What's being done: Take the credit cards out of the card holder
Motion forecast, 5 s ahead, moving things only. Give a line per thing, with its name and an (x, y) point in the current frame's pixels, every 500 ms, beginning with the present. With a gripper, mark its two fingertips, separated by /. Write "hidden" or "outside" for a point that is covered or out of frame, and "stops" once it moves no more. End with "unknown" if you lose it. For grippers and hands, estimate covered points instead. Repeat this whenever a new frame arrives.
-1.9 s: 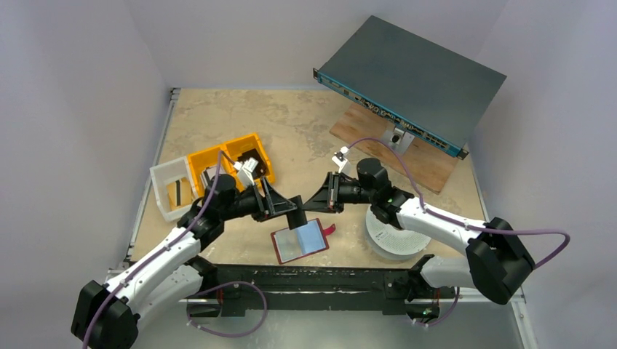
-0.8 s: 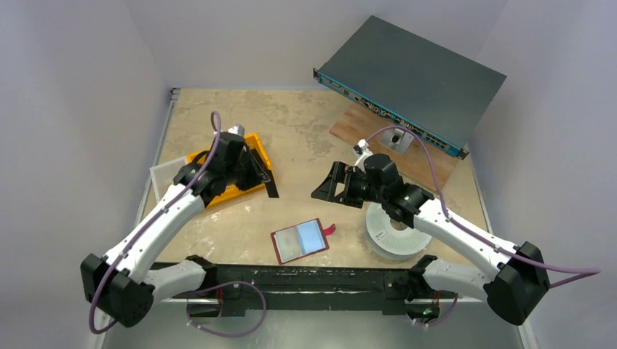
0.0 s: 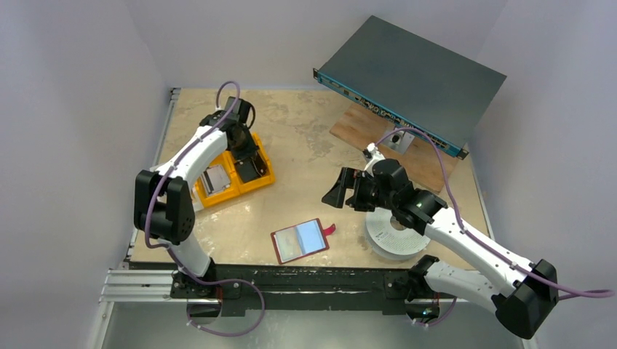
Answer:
robot's left gripper: (253, 158)/(254, 158) (257, 153)/(257, 153) (253, 159)/(256, 157) (238, 153)/(258, 141) (237, 180)/(259, 170) (254, 226)/(276, 219) (239, 230)/(263, 220) (237, 229)/(261, 217) (240, 231)/(264, 220) (261, 235)/(276, 227) (277, 233)/(287, 228)
robot's right gripper: (323, 198)/(346, 201) (324, 199)/(347, 202) (323, 200)/(346, 203) (320, 201)/(343, 203) (315, 206)/(338, 207) (297, 236)/(321, 230) (282, 248)/(296, 243) (282, 248)/(294, 243) (285, 247)/(289, 244) (288, 245)/(289, 245) (286, 241)/(287, 240)

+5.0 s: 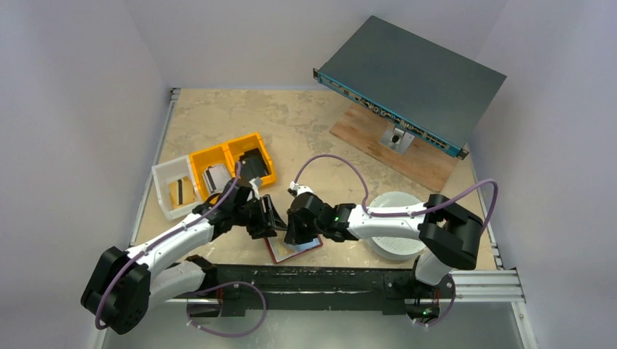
robot's left gripper: (277, 233)/(287, 228) (284, 233)/(289, 230) (295, 233)/(303, 229) (302, 228)/(311, 224) (261, 216)/(272, 211) (261, 241)/(266, 238) (269, 238)/(270, 238) (269, 245)/(270, 245) (272, 244)/(273, 244) (277, 242)/(277, 241) (278, 241)/(278, 241)
robot's right gripper: (286, 241)/(287, 240) (281, 240)/(288, 238) (294, 228)/(304, 227) (299, 230)/(309, 229) (288, 239)/(298, 236) (279, 245)/(288, 242) (282, 243)/(291, 241) (282, 243)/(291, 241) (281, 244)/(289, 243) (287, 243)/(292, 243) (290, 243)/(293, 244)

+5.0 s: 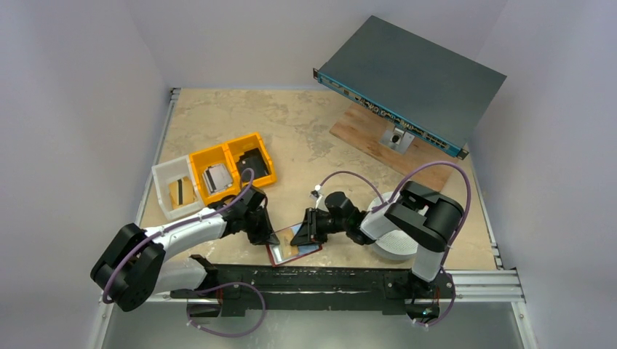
gold card: (287, 243) (288, 243) (290, 242) (291, 241) (293, 240) (296, 239) (302, 237) (304, 227) (301, 214) (297, 209) (295, 212)
robot's left gripper: (278, 241)/(278, 241) (278, 241)/(278, 241) (277, 241)/(278, 241) (277, 241)/(278, 241) (278, 241)/(278, 241) (277, 241)/(277, 241) (275, 240)/(275, 240) (271, 228)/(283, 224) (280, 214)/(291, 209) (293, 210)/(295, 208) (295, 210)/(295, 209)
robot's right gripper: (290, 243)/(293, 244) (293, 242)/(294, 242) (296, 239)/(296, 240) (298, 239)/(300, 240) (295, 240)/(297, 241) (300, 237)/(300, 238) (305, 234)/(306, 234) (308, 228)/(308, 228) (303, 211)/(304, 211) (301, 209)/(301, 210) (300, 208)/(309, 215)

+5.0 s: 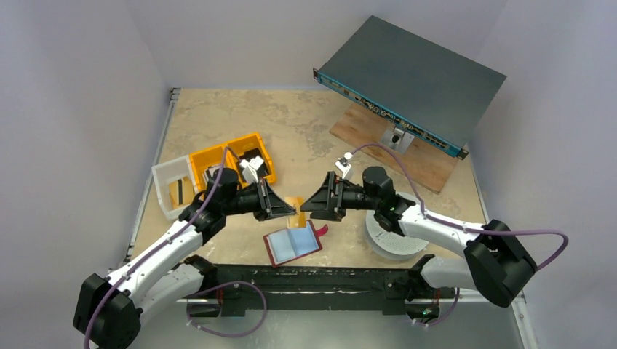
gold card: (295, 212) (281, 206) hidden (186, 190) hidden hidden (181, 192) stops
robot's left gripper: (294, 210)/(295, 210) (270, 201)/(271, 201) (201, 184)/(202, 183) (177, 178)/(178, 178) (172, 185)/(176, 183) (161, 184)/(185, 178) (155, 178)/(182, 166) (207, 204)/(235, 195) (248, 251)/(269, 243) (267, 253)/(281, 245) (272, 251)/(282, 246)
robot's right gripper: (301, 207)/(310, 215) (309, 200)/(326, 205) (314, 208)/(334, 209) (314, 211)/(335, 212) (317, 213)/(338, 213) (317, 213)/(338, 213) (317, 214)/(339, 213) (319, 215)/(342, 215) (309, 230)/(331, 226) (304, 234)/(323, 229) (314, 239)/(322, 237)

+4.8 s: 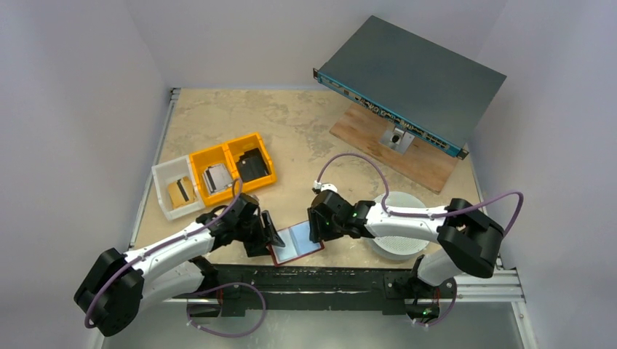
robot's left gripper: (270, 252)/(283, 244) (276, 249)/(281, 246) (286, 239)/(291, 236) (298, 234)/(308, 230) (300, 237)/(311, 230) (299, 236)/(312, 229) (300, 235)/(301, 234) (300, 235)/(300, 234) (300, 235)/(300, 235) (299, 220)/(300, 220) (275, 206)/(291, 203)
robot's right gripper: (311, 238)/(322, 235) (315, 239)/(321, 237) (311, 238)/(317, 237) (308, 239)/(314, 238) (313, 236)/(320, 235) (324, 225)/(331, 225) (326, 228)/(328, 228) (314, 231)/(316, 231) (312, 232)/(314, 232) (310, 232)/(312, 232) (305, 224)/(309, 224)

